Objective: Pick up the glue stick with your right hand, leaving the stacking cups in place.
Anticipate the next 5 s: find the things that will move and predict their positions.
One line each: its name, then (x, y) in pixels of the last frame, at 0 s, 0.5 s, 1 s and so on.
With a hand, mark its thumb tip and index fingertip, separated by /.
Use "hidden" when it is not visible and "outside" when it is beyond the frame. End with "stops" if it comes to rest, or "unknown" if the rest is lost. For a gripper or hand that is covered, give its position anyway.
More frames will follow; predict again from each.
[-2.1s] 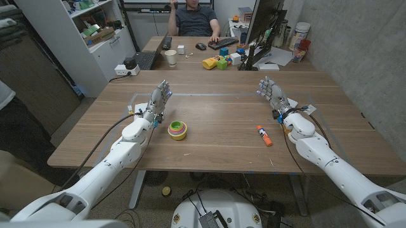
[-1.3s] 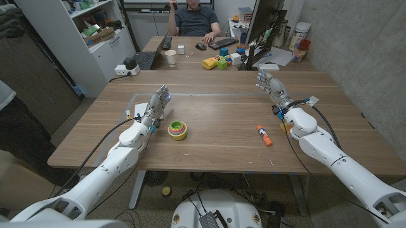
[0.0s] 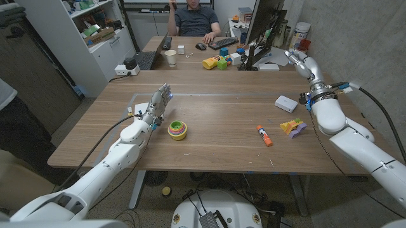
left robot hand: (163, 88)/(166, 84) (167, 87)/(171, 82) (171, 85)/(175, 80) (171, 84)/(175, 79) stops
right robot hand: (285, 53)/(291, 51) (287, 60)/(294, 54) (286, 68)/(296, 58) (283, 76)/(296, 64) (275, 84)/(289, 71) (271, 91)/(285, 76) (267, 98)/(280, 81) (263, 104)/(276, 87) (263, 110)/(274, 92) (262, 114)/(272, 97) (260, 118)/(271, 102)

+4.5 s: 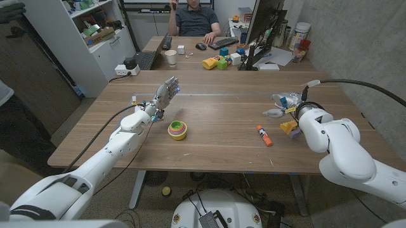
left robot hand: (169, 82)/(173, 77) (169, 82)/(173, 77) (169, 82)/(173, 77) (168, 81)/(173, 76) (168, 81)/(172, 76) (167, 80)/(172, 75) (166, 80)/(171, 75) (166, 79)/(171, 74) (166, 79)/(171, 73) (165, 78)/(171, 72) (162, 78)/(167, 72)
right robot hand: (262, 114)/(272, 97) (260, 118)/(271, 102) (258, 123)/(269, 107) (258, 128)/(271, 115) (258, 133)/(274, 122) (258, 138)/(276, 129) (260, 139)/(277, 133) (261, 141)/(277, 135) (262, 141)/(276, 135) (263, 143)/(273, 134) (265, 142)/(271, 134)

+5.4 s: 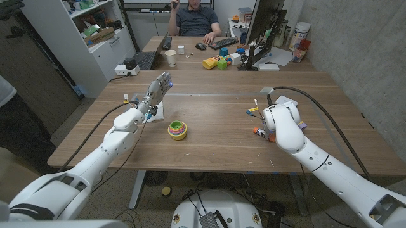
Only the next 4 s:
orange glue stick: (265, 135) (265, 130) (266, 126) (268, 121) (269, 116) (271, 109) (273, 102) (275, 96) (277, 92)
right robot hand: (266, 139)/(270, 132) (266, 134)/(271, 128) (268, 130)/(272, 123) (270, 126)/(273, 119) (271, 120)/(275, 113) (273, 114)/(276, 107) (276, 108)/(279, 100) (278, 102)/(281, 95) (279, 98)/(283, 91)

